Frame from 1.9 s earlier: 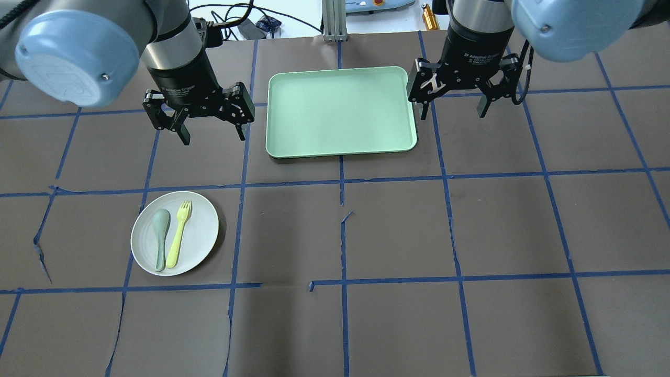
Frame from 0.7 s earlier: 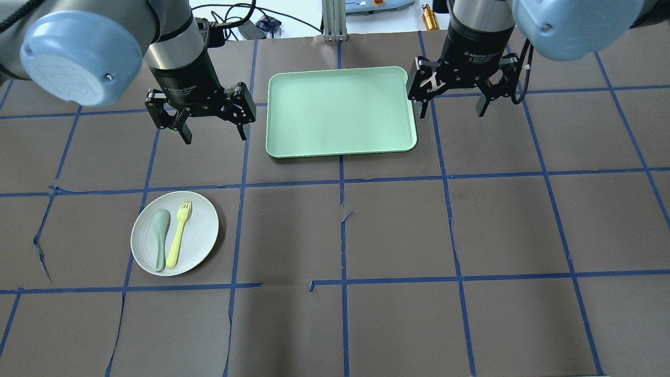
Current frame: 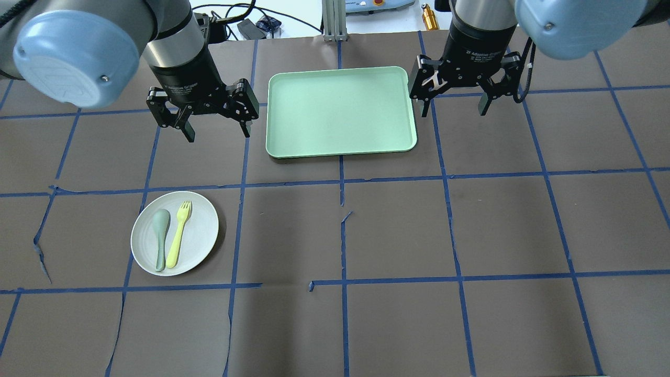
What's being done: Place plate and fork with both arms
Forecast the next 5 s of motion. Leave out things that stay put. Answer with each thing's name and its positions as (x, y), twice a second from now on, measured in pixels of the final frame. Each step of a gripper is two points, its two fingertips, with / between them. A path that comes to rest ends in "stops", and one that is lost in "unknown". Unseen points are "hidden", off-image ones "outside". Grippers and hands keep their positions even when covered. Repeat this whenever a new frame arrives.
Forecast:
white round plate: (175, 232) (175, 232) (175, 232) (175, 232) (175, 232) (175, 232) (173, 231) (170, 230) (174, 216) (199, 172) (236, 129)
yellow plastic fork: (179, 234) (179, 234) (179, 234) (179, 234) (179, 234) (179, 234) (176, 232) (173, 231) (178, 217) (202, 174) (239, 133)
pale green spoon: (160, 237) (160, 237) (160, 237) (160, 237) (160, 237) (160, 237) (158, 235) (154, 232) (159, 219) (187, 176) (226, 135)
robot's left gripper: (195, 139)/(246, 134) (194, 138)/(244, 133) (189, 139)/(239, 134) (142, 151)/(190, 141) (101, 188)/(144, 175) (105, 235)/(141, 223) (118, 253)/(145, 244) (127, 252)/(140, 248) (124, 234)/(127, 233) (130, 196)/(132, 196) (202, 147)/(204, 146)

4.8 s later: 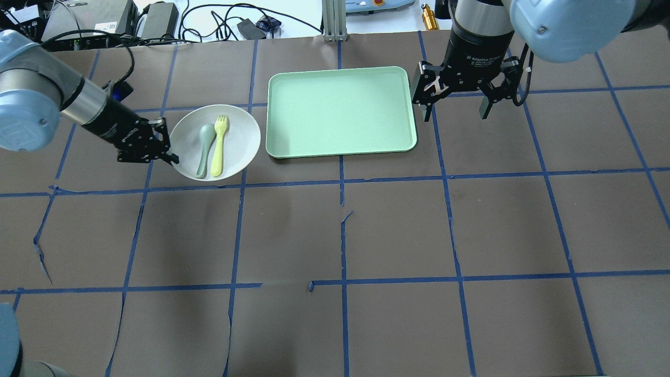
white round plate: (215, 142) (276, 104) (315, 93) (339, 98) (347, 103) stops
yellow plastic fork: (219, 146) (279, 108) (316, 97) (340, 101) (348, 107) stops
pale green spoon: (205, 148) (265, 110) (303, 98) (327, 103) (336, 109) stops
robot's left gripper: (175, 163)/(176, 162) (242, 118)/(243, 117) (287, 107)/(288, 106) (307, 113)/(309, 113) (313, 123)/(315, 121) (289, 114)/(312, 100) (202, 111)/(239, 107) (149, 120)/(189, 120) (147, 130)/(187, 130) stops
robot's right gripper: (428, 117)/(480, 116) (427, 118)/(479, 116) (427, 120)/(478, 118) (426, 119)/(478, 118) (426, 115)/(478, 114) (415, 89)/(464, 89) (394, 70)/(431, 72) (366, 85)/(393, 87) (351, 99)/(374, 101) (344, 107)/(364, 108) (340, 112)/(360, 113)

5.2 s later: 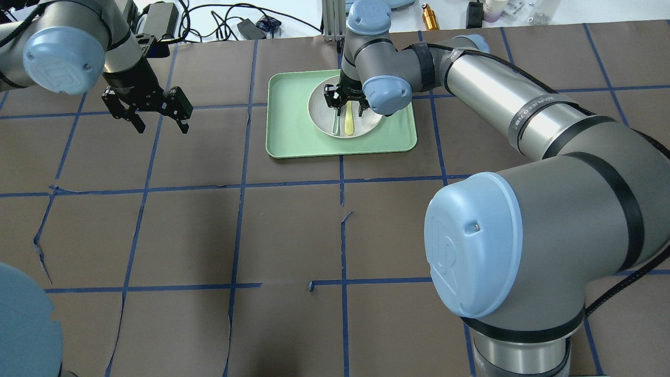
yellow plastic fork: (349, 109) (349, 109) (349, 110) (349, 106) (365, 105) (382, 104) (395, 104) (391, 111) stops
robot's left gripper: (145, 131)/(185, 131) (145, 131)/(185, 132) (145, 131)/(185, 132) (145, 131)/(185, 132) (144, 130)/(184, 130) (145, 129)/(185, 130) (148, 129)/(188, 130) (146, 126)/(187, 128) (161, 119)/(205, 118) (182, 125)/(230, 121) (193, 120)/(241, 114)
robot's right gripper: (342, 114)/(360, 115) (343, 118)/(361, 118) (346, 119)/(357, 119) (347, 115)/(356, 116) (356, 98)/(365, 98) (390, 104)/(399, 104) (395, 115)/(405, 114) (387, 108)/(420, 107) (405, 101)/(446, 97) (429, 110)/(478, 104) (426, 117)/(479, 111)

